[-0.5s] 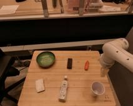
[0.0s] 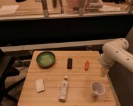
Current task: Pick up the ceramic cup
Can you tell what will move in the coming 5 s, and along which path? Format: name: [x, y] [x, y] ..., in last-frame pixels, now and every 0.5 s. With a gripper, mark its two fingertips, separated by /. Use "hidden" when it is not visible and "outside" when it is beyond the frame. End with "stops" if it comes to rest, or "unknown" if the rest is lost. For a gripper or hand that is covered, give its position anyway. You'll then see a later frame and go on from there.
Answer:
robot's right gripper: [103, 76]/[99, 61] [103, 76]/[99, 61] [103, 76]/[99, 61] [103, 76]/[99, 61] [104, 79]/[98, 64] [103, 82]/[96, 67] [101, 85]/[93, 71] [99, 88]/[91, 73] [98, 89]/[90, 75] [97, 90]/[89, 76] [96, 89]/[90, 78]

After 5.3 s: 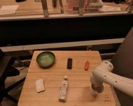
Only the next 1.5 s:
white ceramic cup: [97, 88] [96, 86] [94, 85] [93, 85]
robot's right gripper: [95, 87]/[91, 81] [93, 83]/[92, 81] [91, 82]/[90, 80] [90, 81]/[88, 79]

